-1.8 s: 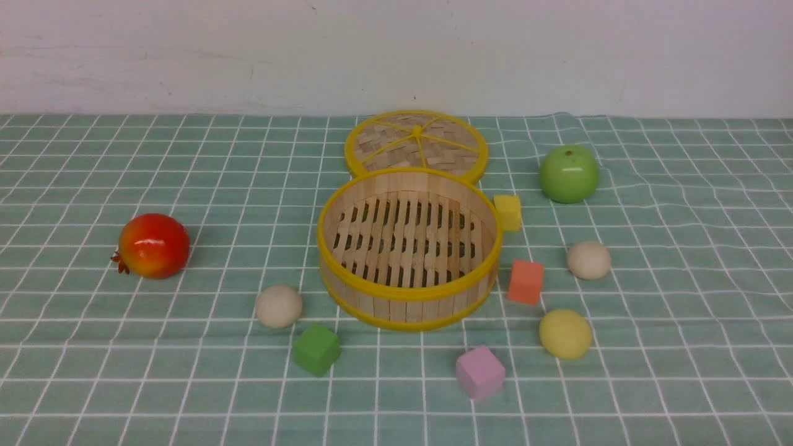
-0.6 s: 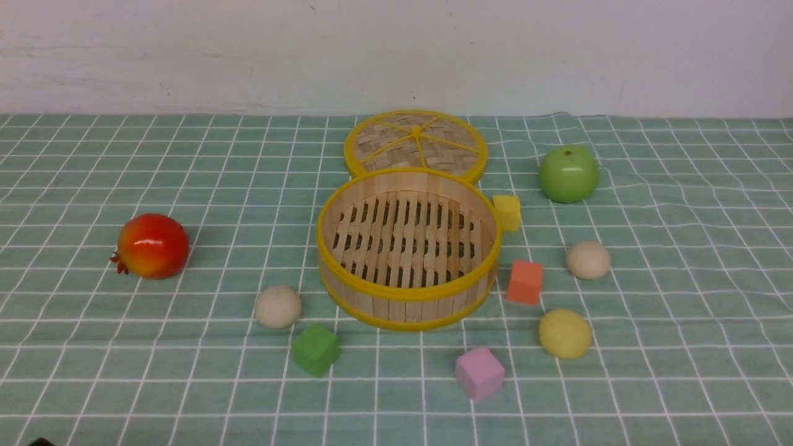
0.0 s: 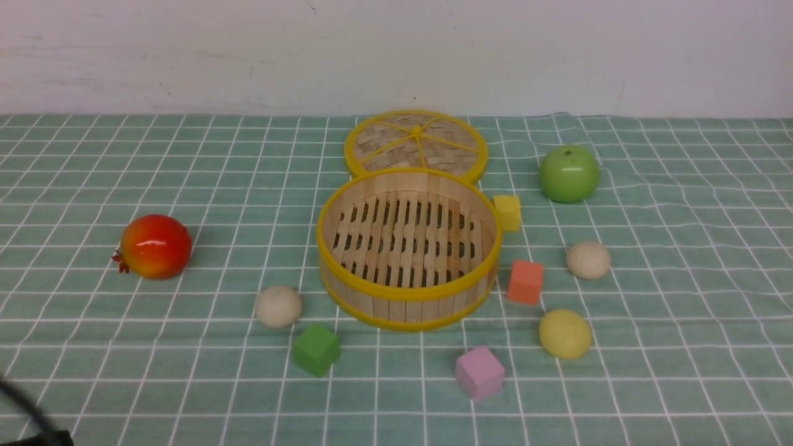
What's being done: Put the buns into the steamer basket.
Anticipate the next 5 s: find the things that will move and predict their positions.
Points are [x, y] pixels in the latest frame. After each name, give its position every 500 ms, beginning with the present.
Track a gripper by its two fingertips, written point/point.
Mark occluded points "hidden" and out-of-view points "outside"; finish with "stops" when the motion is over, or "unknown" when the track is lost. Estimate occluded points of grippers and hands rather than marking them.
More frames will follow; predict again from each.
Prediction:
white bun: [279, 306] [279, 306] [279, 306] [278, 307] [277, 307] [314, 267] [375, 212] [379, 225] [382, 238] [384, 245] [384, 245]
robot's left gripper: outside [197, 384]/[197, 384] [272, 289]/[273, 290] [267, 277]/[292, 281] [269, 297]/[292, 302] [280, 278]/[280, 278] [374, 209]/[375, 210] [343, 197]/[385, 209] [313, 164]/[313, 164] [153, 359]/[153, 359] [151, 403]/[151, 403]

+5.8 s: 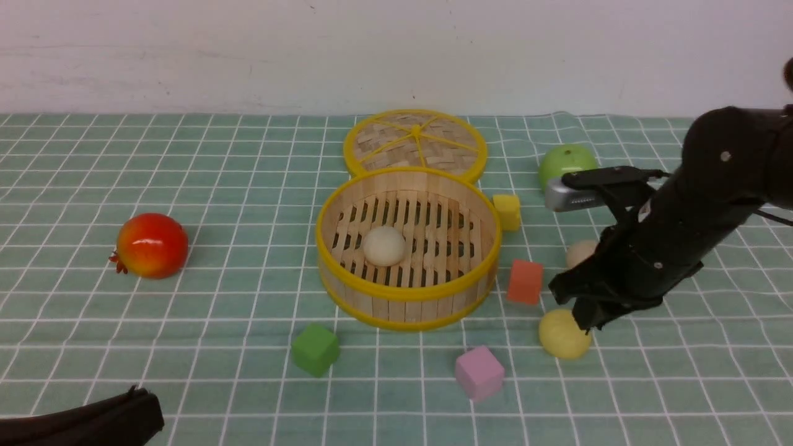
yellow bun: [565, 334] [565, 334] [567, 326] [517, 289] [467, 253] [456, 245] stops
white bun: [589, 260] [589, 260] [589, 260] [589, 260] [589, 260] [589, 260] [589, 260] [588, 255] [523, 208] [441, 186] [416, 210]
robot's right gripper: [577, 320]/[590, 317] [550, 326]/[574, 321] [564, 314]/[566, 314] [461, 218]/[464, 217] [443, 236]/[472, 221] [593, 214]/[629, 205] [576, 238]/[603, 235] [575, 246]/[593, 244] [538, 172]/[541, 171] [416, 184]/[421, 181] [401, 171]/[440, 155]

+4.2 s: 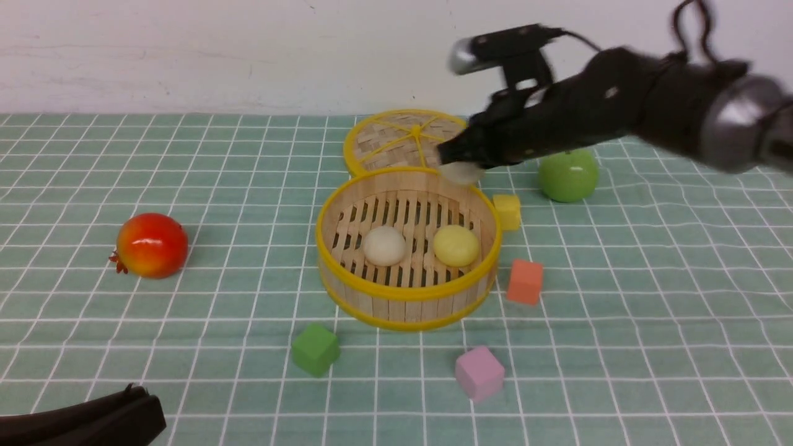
white bun: [460, 167] [429, 198] [416, 209] stops
robot's left gripper: [150, 404]/[158, 411] [149, 404]/[159, 412] [148, 403]/[160, 412] [147, 402]/[160, 413] [147, 402]/[161, 413] [147, 403]/[161, 414] [147, 403]/[162, 415] [146, 403]/[163, 416] [125, 369]/[145, 382] [2, 350]/[5, 350] outside
robot's right gripper: [459, 149]/[462, 149] [409, 204]/[428, 196] [455, 128]/[495, 112] [669, 260]/[669, 260] [721, 263]/[722, 263] outside outside stops

